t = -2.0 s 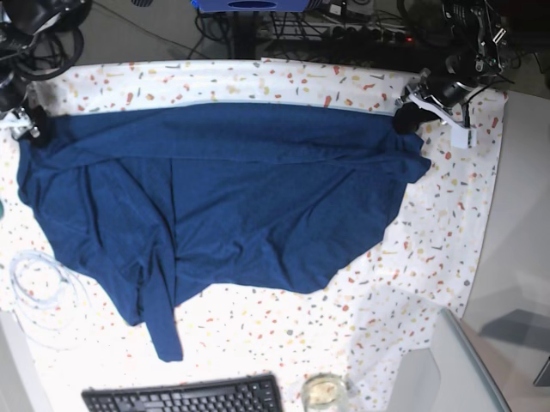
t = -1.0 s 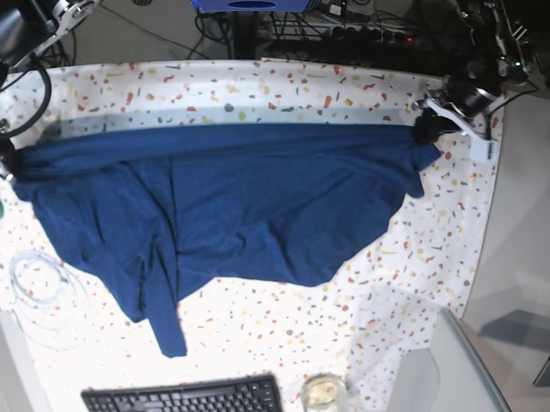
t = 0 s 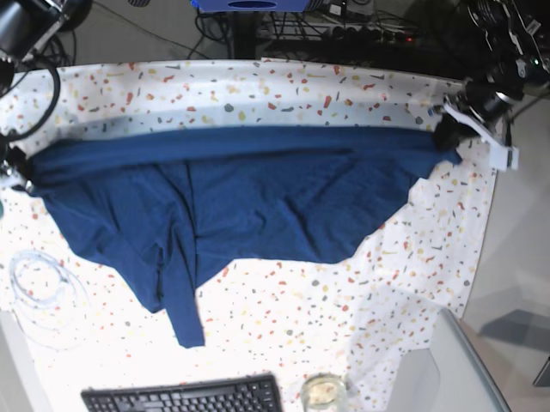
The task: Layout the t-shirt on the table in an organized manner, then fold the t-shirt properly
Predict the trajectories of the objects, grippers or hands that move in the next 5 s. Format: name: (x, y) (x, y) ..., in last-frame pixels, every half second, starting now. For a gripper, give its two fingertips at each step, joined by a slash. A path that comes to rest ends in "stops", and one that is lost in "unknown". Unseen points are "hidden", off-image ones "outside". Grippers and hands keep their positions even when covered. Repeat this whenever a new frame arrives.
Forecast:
navy blue t-shirt: (222, 197) (227, 247) (222, 298) (184, 331) (205, 292) (206, 241) (218, 216) (227, 197) (231, 183) (233, 172) (236, 169)
robot's left gripper: (438, 153)/(438, 153) (451, 270)/(450, 271) (416, 398)/(416, 398) outside (389, 314)/(388, 315) (415, 216)/(414, 216) (420, 168)/(419, 168) (448, 163)/(447, 163) (442, 128)/(441, 128) (442, 117)/(442, 117) (452, 108)/(429, 114)
robot's right gripper: (24, 187)/(23, 186) (2, 272)/(1, 270) outside outside outside (21, 192)/(20, 191) (29, 152)/(28, 150) (35, 146)/(34, 144) (47, 113)/(46, 111) (54, 101)/(53, 100) (48, 110)/(35, 90)

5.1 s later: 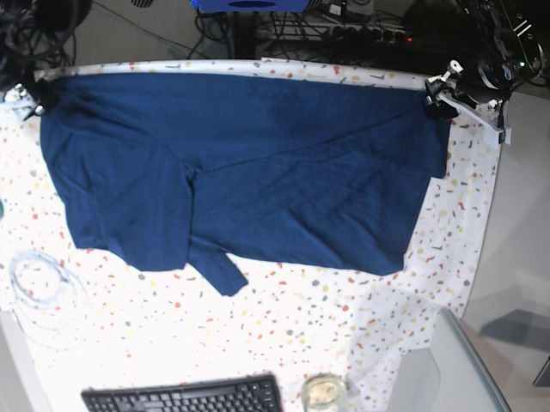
robot's left gripper: (458, 107)/(426, 115) (519, 127)/(491, 142) (521, 118)/(521, 118) (513, 112)/(513, 112) stops
robot's right gripper: (40, 116)/(25, 93) (57, 260)/(30, 244) (122, 273)/(90, 268) (135, 275)/(109, 272) (125, 275)/(125, 275) (142, 280)/(112, 276) (124, 268)/(123, 268) (132, 287)/(131, 287) (135, 255)/(134, 255) (182, 180)/(182, 180) (194, 200)/(172, 195)

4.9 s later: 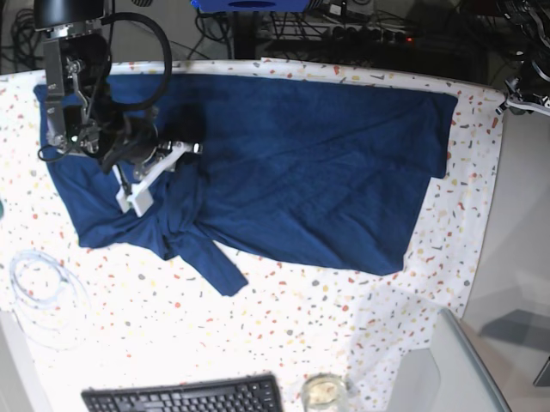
robot's right gripper: (192, 169)/(179, 166) (176, 270)/(148, 269) (166, 261)/(140, 264) (147, 261)/(146, 261) (114, 240)/(113, 240) (165, 227)/(135, 225) (174, 208)/(167, 208) (176, 223)/(174, 223) (207, 195)/(205, 195) (236, 178)/(209, 187) (199, 279)/(175, 282)

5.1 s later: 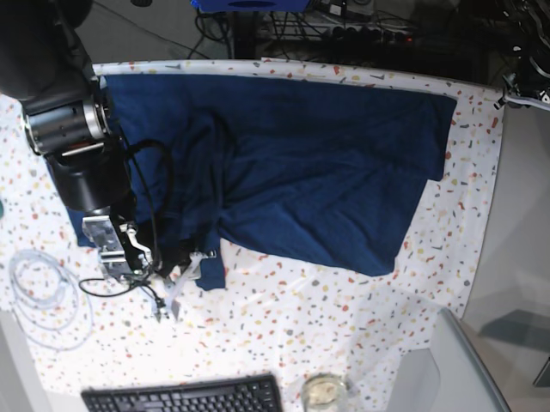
robot's left gripper: (509, 104)/(509, 104) (532, 97)/(532, 97) (535, 92)/(535, 92) (546, 90)/(546, 90) outside outside outside (541, 108)/(541, 108) (422, 155)/(421, 155) (396, 137)/(396, 137) (403, 152)/(403, 152)
robot's right gripper: (192, 271)/(169, 274) (213, 271)/(189, 274) (211, 263)/(187, 266) (221, 288)/(220, 288) (369, 186)/(368, 187) (389, 174)/(388, 175) (403, 172)/(402, 173) (404, 158)/(385, 177) (159, 300)/(125, 297) (172, 285)/(140, 297) (166, 253)/(138, 272)

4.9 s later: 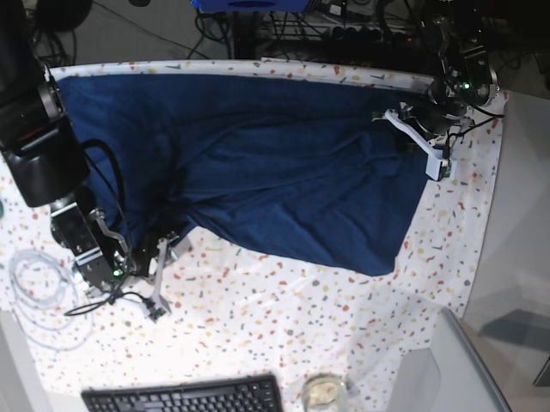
navy blue t-shirt: (237, 164) (237, 164) (237, 164) (236, 170) (234, 176) (233, 177) (232, 179) (231, 181) stops
robot's left gripper: (400, 148)/(400, 148) (398, 149)/(398, 149) (395, 141)/(395, 141) (395, 140)/(395, 140) (395, 139)/(395, 139) (433, 138)/(433, 138) (420, 126)/(420, 126) stops
robot's right gripper: (165, 261)/(136, 279) (173, 238)/(147, 259) (187, 235)/(162, 257) (168, 249)/(166, 250) (172, 269)/(171, 270) (168, 273)/(166, 274) (159, 293)/(157, 294) (142, 305)/(140, 306) (117, 326)/(116, 326) (130, 331)/(102, 331) (206, 283)/(173, 295)

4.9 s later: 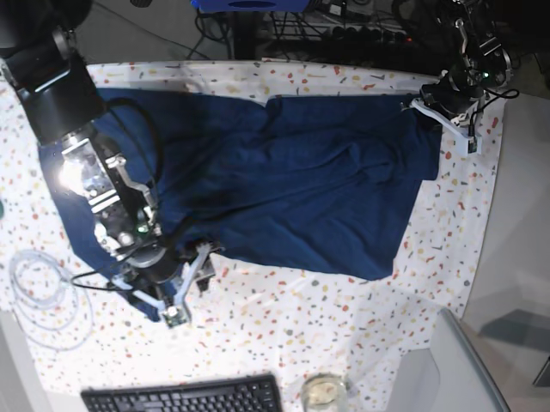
robot's left gripper: (424, 124)/(424, 124) (424, 124)/(424, 124) (424, 123)/(424, 123) (424, 123)/(424, 123) (424, 123)/(424, 123) (424, 123)/(424, 123) (430, 123)/(430, 123) (427, 119)/(427, 119) (434, 128)/(434, 128) (433, 123)/(433, 123) (440, 124)/(440, 124)
robot's right gripper: (198, 295)/(164, 305) (198, 272)/(168, 284) (191, 274)/(168, 281) (182, 268)/(162, 274) (183, 307)/(181, 308) (152, 354)/(150, 354) (149, 391)/(147, 391) (171, 344)/(169, 344) (188, 295)/(186, 295) (214, 341)/(187, 345) (188, 345)/(152, 350)

